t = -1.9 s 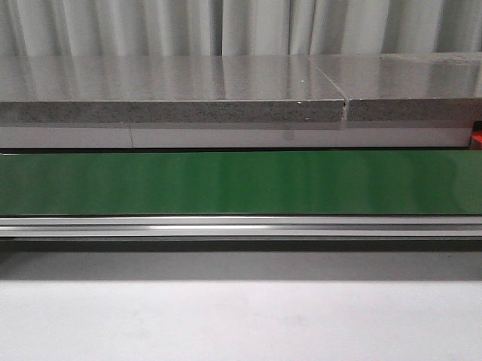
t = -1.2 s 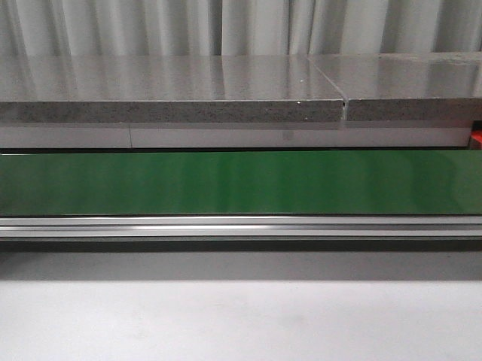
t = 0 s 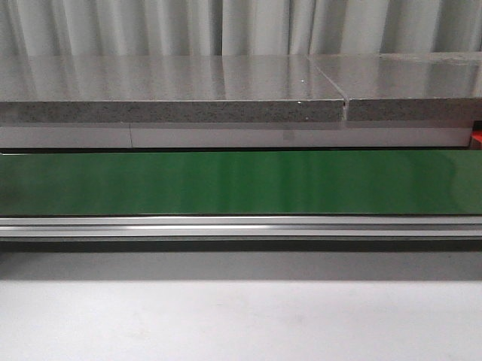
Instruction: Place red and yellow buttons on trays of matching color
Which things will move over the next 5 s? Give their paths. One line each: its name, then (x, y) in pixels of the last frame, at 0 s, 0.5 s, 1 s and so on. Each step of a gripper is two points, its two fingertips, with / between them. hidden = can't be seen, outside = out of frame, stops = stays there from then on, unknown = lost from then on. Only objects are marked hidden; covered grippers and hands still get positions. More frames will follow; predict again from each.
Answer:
red mushroom push button: hidden hidden hidden (11, 158) (36, 158) (64, 157) (91, 157) (121, 157) (148, 157) (176, 157) (204, 156)

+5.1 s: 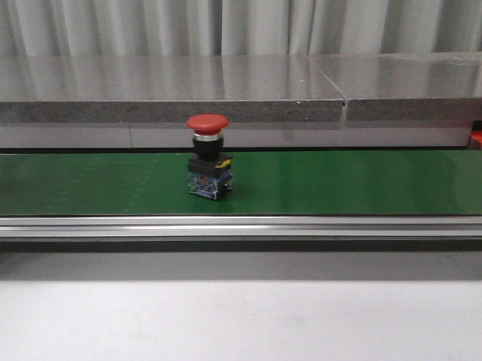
red mushroom push button: (209, 156) (238, 156) (267, 156) (295, 156) (324, 156) (352, 156) (382, 156) (412, 155) (438, 155) (461, 155) hidden
yellow mushroom push button: hidden hidden hidden (4, 153) (24, 153) (49, 153) (75, 152) (102, 152) (126, 152) (154, 152) (181, 152)
robot's right gripper: outside outside outside outside outside outside outside outside outside outside (478, 123)/outside

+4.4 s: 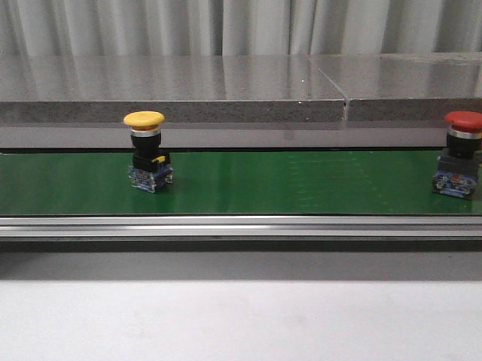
yellow mushroom push button: (148, 152) (176, 152) (203, 151) (230, 151) (255, 151) (282, 150) (309, 150) (339, 150) (368, 150) (398, 149) (426, 149)
robot's right gripper: outside outside (480, 145)/outside outside outside outside outside outside outside (407, 127)/(458, 132) (392, 138)/(440, 142)

